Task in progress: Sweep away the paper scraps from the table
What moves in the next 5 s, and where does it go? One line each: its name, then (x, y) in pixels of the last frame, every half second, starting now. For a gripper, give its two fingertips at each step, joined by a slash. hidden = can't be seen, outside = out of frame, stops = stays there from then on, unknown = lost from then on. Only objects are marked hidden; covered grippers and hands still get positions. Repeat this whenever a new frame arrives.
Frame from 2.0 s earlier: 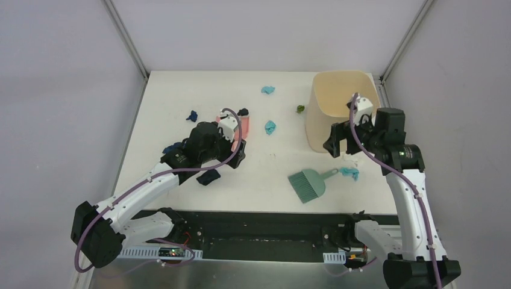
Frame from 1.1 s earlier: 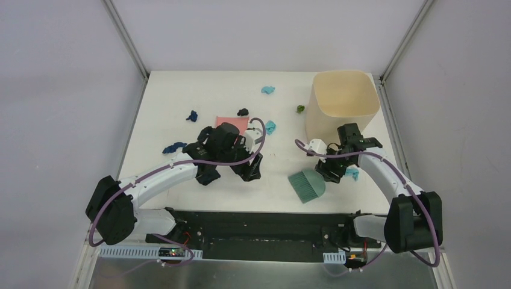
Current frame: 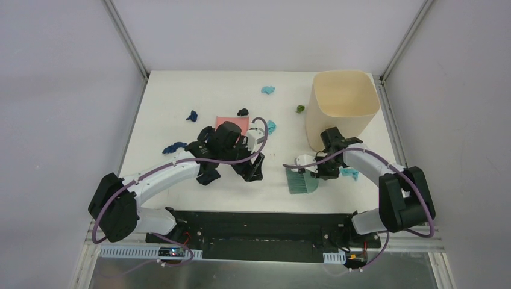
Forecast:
green hand brush: (305, 180) (286, 164) (281, 165) (276, 167) (274, 170) (272, 175) (272, 173) (273, 173) (273, 171) (273, 163) (273, 157)
robot's left gripper: (254, 165)/(263, 177) (255, 158)/(268, 164) (267, 164)/(274, 163) (272, 165)/(273, 165) (270, 170)/(270, 170) (269, 174)/(269, 174) (269, 169)/(269, 170) (260, 157)/(264, 167) (268, 162)/(268, 162) (263, 155)/(263, 155) (263, 147)/(263, 147)
robot's right gripper: (324, 177)/(323, 174) (306, 168)/(306, 167) (300, 171)/(300, 169) (296, 172)/(296, 170) (295, 183)/(297, 171) (298, 187)/(298, 180) (299, 186)/(299, 186) (308, 178)/(308, 177) (301, 175)/(301, 175) (301, 158)/(300, 151) (303, 154)/(301, 148)

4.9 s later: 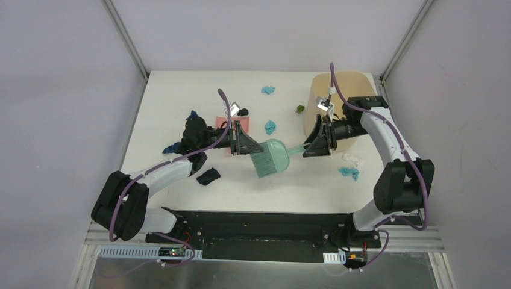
green hand brush: (272, 157) (274, 157) (274, 156) (274, 156) (274, 157) (274, 157) (278, 158) (288, 175) (289, 172) stops
robot's left gripper: (264, 147)/(264, 147) (264, 145)/(264, 145) (264, 145)/(264, 145) (264, 145)/(264, 145) (264, 147)/(264, 147) (264, 147)/(264, 147) (261, 146)/(264, 148) (221, 146)/(235, 146) (223, 151)/(235, 151) (227, 149)/(234, 149) (228, 149)/(232, 149)
robot's right gripper: (303, 154)/(301, 148) (303, 154)/(301, 151) (300, 150)/(301, 148) (300, 146)/(300, 145) (300, 153)/(300, 151) (300, 151)/(300, 150) (303, 152)/(304, 152) (310, 171)/(310, 171) stops

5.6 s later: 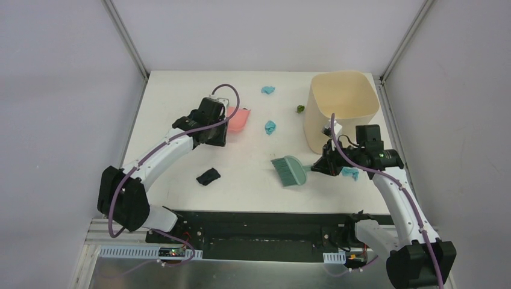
green hand brush: (292, 170) (315, 164) (357, 165) hidden (374, 164) (361, 166) (343, 167) (334, 168) (349, 171) (344, 171) (312, 168)
pink dustpan: (231, 121) (264, 150) (280, 182) (290, 188) stops
light blue paper scrap: (349, 172) (349, 172) (349, 172) (349, 172) (349, 172) (346, 175) (335, 180) (323, 184) (322, 185) (321, 186) (309, 192)
white paper scrap: hidden hidden (350, 159) (350, 159) (350, 159) (340, 161) (323, 166) (312, 170) (309, 172) (308, 172) (296, 178)
robot's left gripper: (220, 141)/(225, 142) (242, 163)/(246, 167) (255, 193)/(258, 197) (263, 191)/(264, 196) (260, 191)/(262, 196) (261, 193)/(262, 197) (259, 194)/(261, 198) stops
robot's right gripper: (312, 168)/(312, 167) (329, 155)/(329, 154) (367, 164)/(368, 163) (394, 156)/(395, 155) (386, 164)/(387, 163) (364, 167)/(365, 167) (349, 167)/(350, 167) (342, 164)/(343, 163) (355, 169)/(356, 168) (351, 164)/(352, 164) (324, 161)/(325, 161)

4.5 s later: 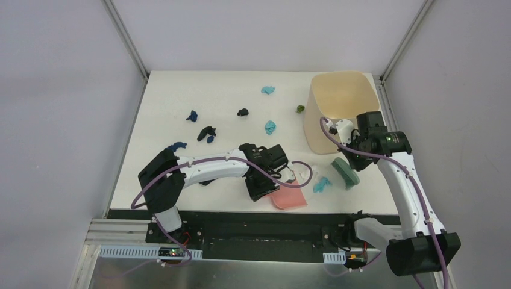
green hand brush: (347, 172) (312, 168) (304, 158) (316, 161) (316, 173) (304, 168) (301, 146) (290, 119) hidden (283, 89) (290, 96)
pink dustpan: (284, 191) (287, 190) (286, 187) (274, 183) (275, 184) (281, 182) (277, 174) (269, 165) stops
light blue paper scrap: (322, 185) (309, 192) (301, 190) (295, 184) (293, 185) (287, 183) (291, 172) (284, 165) (280, 166) stops
white paper scrap: (309, 172) (296, 178) (290, 184) (278, 183) (278, 185) (277, 182) hidden hidden hidden hidden hidden
robot's left gripper: (255, 195)/(257, 200) (257, 196)/(259, 200) (258, 191)/(260, 196) (245, 186)/(247, 191) (245, 189)/(247, 194) (256, 190)/(258, 194) (251, 185)/(254, 189) (244, 183)/(247, 187) (241, 185)/(244, 189) stops
robot's right gripper: (352, 166)/(353, 165) (325, 161)/(326, 161) (323, 151)/(323, 151) (332, 159)/(333, 159) (327, 167)/(328, 167) (315, 160)/(316, 160) (314, 134)/(314, 133) (300, 113)/(301, 112) (273, 103)/(273, 102) (282, 90)/(283, 89) (288, 98)/(288, 97)

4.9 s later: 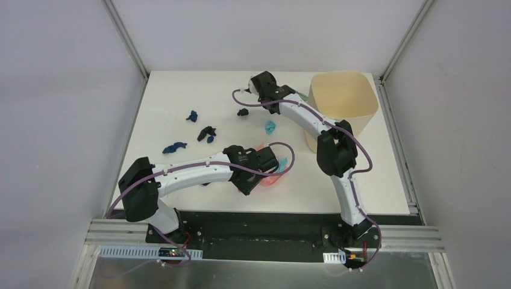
green hand brush: (291, 95) (282, 101) (288, 104) (277, 118) (271, 117) hidden (270, 110) (282, 131) (281, 129) (276, 134) (274, 145)
pink dustpan: (267, 167) (264, 168) (254, 172) (249, 175) (249, 179) (253, 183) (250, 185) (244, 191) (256, 189) (258, 184) (261, 183)
light blue paper scrap: (280, 165) (279, 166) (269, 169) (263, 171) (262, 174) (266, 179) (264, 181) (258, 188) (267, 188) (269, 180) (272, 178)
light blue paper scrap: (270, 127) (270, 127) (270, 127) (270, 134) (270, 149) (271, 154) (271, 154) (271, 154) (271, 152) (272, 152) hidden
light blue paper scrap: hidden hidden hidden (267, 89) hidden hidden (267, 119) (279, 142) (279, 140) (278, 143) (280, 154)
green paper scrap: hidden hidden (278, 132) (279, 135) (280, 144) (281, 148) (281, 148) (280, 148) (280, 149) (280, 149) hidden
robot's left gripper: (241, 186)/(245, 190) (240, 188)/(244, 192) (230, 194)/(234, 197) (224, 197)/(228, 201) (223, 202)/(228, 205) (229, 206)/(233, 209) (226, 206)/(230, 209) (218, 208)/(222, 212) (229, 205)/(233, 209) (233, 201)/(237, 205) (236, 202)/(240, 205)
robot's right gripper: (288, 96)/(288, 95) (284, 109)/(285, 108) (282, 101)/(283, 100) (274, 116)/(274, 115) (276, 123)/(277, 122) (269, 93)/(269, 92) (270, 103)/(270, 102) (285, 131)/(285, 130) (282, 125)/(282, 124) (279, 131)/(279, 131) (279, 140)/(279, 140)

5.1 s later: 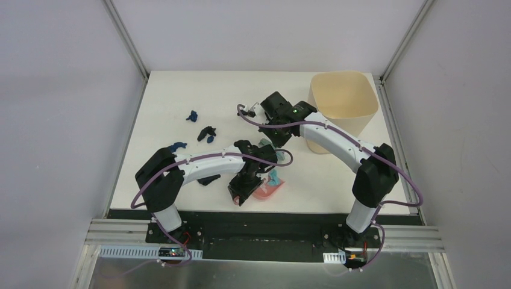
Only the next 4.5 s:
green hand brush: (273, 148) (272, 153) (276, 152) (280, 139) (290, 133) (298, 142) (294, 155) (285, 163) (294, 162) (308, 161)
pink dustpan: (262, 183) (261, 185) (261, 182) (261, 180) (262, 173) (257, 179) (254, 188) (262, 187) (263, 181) (263, 170)
light blue paper scrap: (273, 178) (272, 184) (275, 177) (279, 169) (286, 169) (284, 171) (278, 177) (273, 185) (273, 181) (272, 171)
light blue paper scrap: hidden hidden (275, 168) (278, 162) (281, 163) (279, 166) (276, 171) (274, 181) (274, 177) (271, 168)
light blue paper scrap: (280, 156) hidden (278, 165) (281, 160) (284, 161) (284, 166) (282, 172) (278, 182) (278, 178) (277, 167)
green paper scrap: hidden hidden (267, 176) (265, 169) (264, 166) hidden hidden hidden hidden hidden
white paper scrap: (263, 180) (261, 188) (260, 184) (260, 181) (259, 173) (255, 181) (254, 188) (262, 187) hidden hidden
robot's left gripper: (237, 201)/(241, 204) (236, 201)/(239, 205) (236, 199)/(240, 203) (235, 198)/(238, 202) (239, 190)/(243, 194) (224, 199)/(228, 203) (224, 205)/(228, 209) (234, 202)/(237, 206) (237, 195)/(240, 199) (236, 192)/(239, 196)
robot's right gripper: (275, 145)/(276, 145) (271, 153)/(272, 153) (284, 145)/(285, 145) (291, 135)/(291, 134) (308, 124)/(309, 123) (312, 139)/(313, 139) (303, 149)/(304, 149) (289, 156)/(290, 156) (309, 144)/(309, 143) (326, 150)/(326, 149)

